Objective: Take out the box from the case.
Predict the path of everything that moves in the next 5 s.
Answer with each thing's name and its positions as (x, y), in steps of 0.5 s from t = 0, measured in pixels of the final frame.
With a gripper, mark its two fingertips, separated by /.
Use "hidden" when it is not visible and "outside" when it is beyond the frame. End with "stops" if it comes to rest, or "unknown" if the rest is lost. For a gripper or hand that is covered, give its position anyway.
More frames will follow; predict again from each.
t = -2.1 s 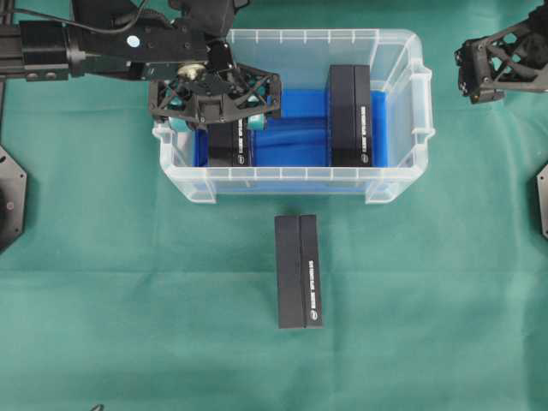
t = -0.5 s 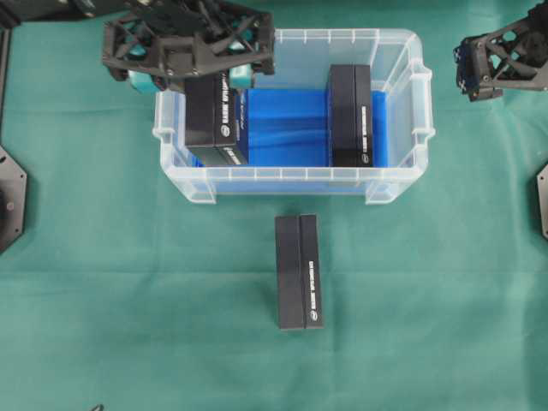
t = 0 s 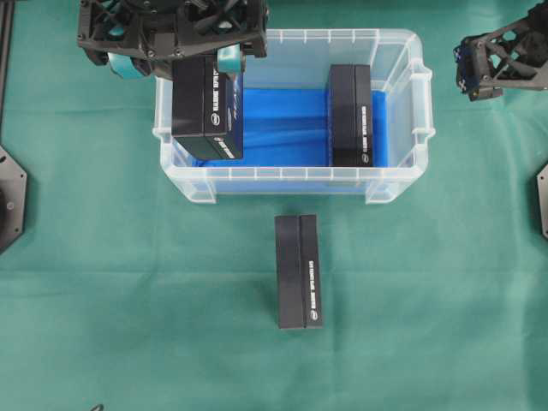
black camera box: (208, 99) (207, 99) (207, 99) (203, 127) (193, 195) (188, 242) (185, 273) (195, 273) (201, 271) (201, 275) (200, 277)
robot's left gripper: (178, 66)/(226, 64) (177, 66)/(226, 64) (178, 66)/(226, 64) (180, 82)/(229, 81) (166, 176)/(216, 176) (144, 267)/(195, 266) (155, 270)/(202, 269) (154, 265)/(195, 265) (176, 268)/(213, 269) (169, 271)/(216, 271) (163, 270)/(222, 272)

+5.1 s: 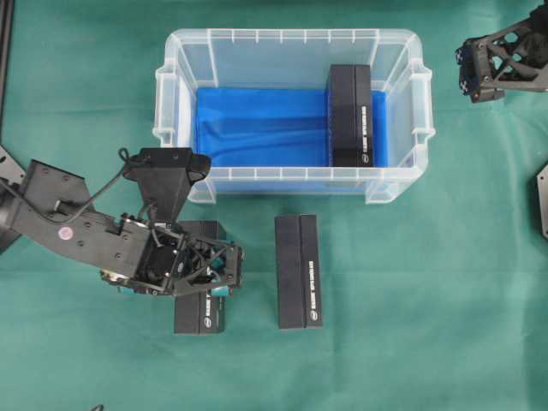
robot's left gripper: (164, 269)/(223, 271) (159, 262)/(222, 262) (140, 247)/(209, 249) (74, 235)/(140, 237) (42, 203)/(107, 204) (21, 121)/(87, 124) (12, 100)/(79, 104) stops
robot's right gripper: (459, 74)/(522, 72) (459, 74)/(521, 72) (458, 74)/(521, 73) (459, 74)/(522, 73) (459, 74)/(522, 73) (458, 76)/(521, 76) (461, 77)/(524, 77) (409, 77)/(471, 77) (327, 84)/(390, 80) stops

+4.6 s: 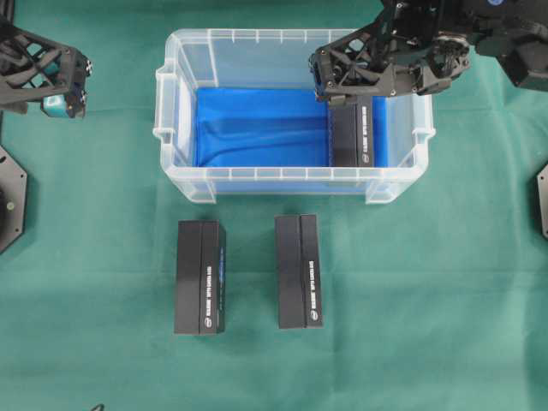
black camera box: (350, 117) (350, 117) (350, 117) (350, 117) (350, 117) (351, 117) (352, 117) (353, 117) (355, 117) (362, 112) (371, 102)
robot's left gripper: (14, 100)/(80, 104) (14, 99)/(81, 103) (14, 99)/(80, 103) (18, 98)/(84, 102) (19, 98)/(85, 102) (25, 97)/(90, 100) stops
robot's right gripper: (328, 85)/(391, 83) (327, 85)/(391, 84) (326, 87)/(390, 85) (325, 88)/(388, 86) (326, 99)/(387, 98) (326, 106)/(384, 107) (319, 110)/(375, 111) (332, 109)/(372, 112) (337, 112)/(378, 114) (344, 95)/(388, 98) (355, 71)/(404, 75)

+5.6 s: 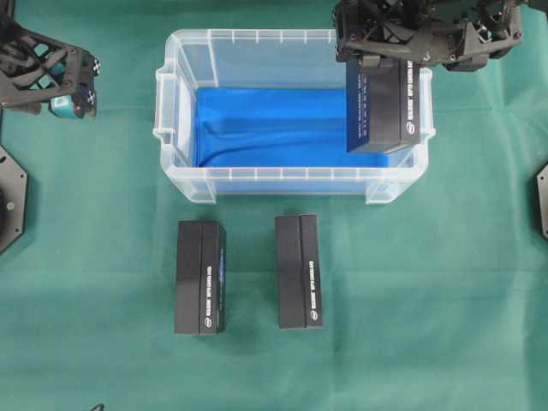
black camera box: (383, 88) (383, 88) (383, 88) (383, 89) (379, 125) (382, 177) (385, 228) (388, 280) (379, 284) stops
robot's left gripper: (28, 100)/(92, 103) (28, 100)/(92, 103) (28, 101)/(93, 105) (28, 103)/(93, 107) (28, 103)/(93, 107) (29, 105)/(93, 110) (30, 107)/(94, 112) (33, 110)/(98, 115) stops
robot's right gripper: (363, 52)/(416, 58) (364, 52)/(417, 58) (364, 52)/(417, 57) (363, 53)/(417, 59) (356, 97)/(410, 96) (384, 196)/(440, 191) (375, 250)/(433, 245) (365, 262)/(418, 258) (364, 266)/(410, 267) (362, 269)/(404, 272) (358, 267)/(415, 271)

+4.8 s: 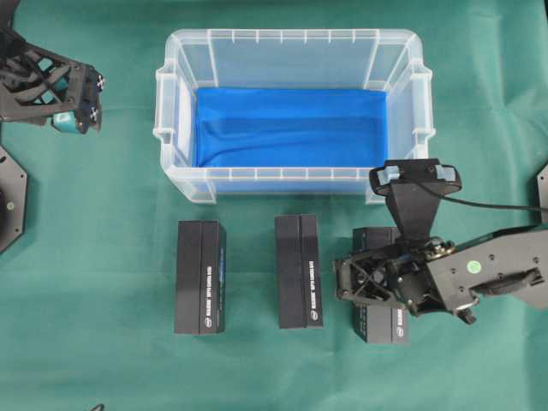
robot's right gripper: (365, 267)/(408, 271) (357, 267)/(417, 271) (367, 256)/(431, 262) (384, 236)/(456, 239) (410, 237)/(482, 237) (470, 221)/(541, 221) (466, 201)/(536, 201) (474, 121)/(543, 123) (480, 87)/outside stops

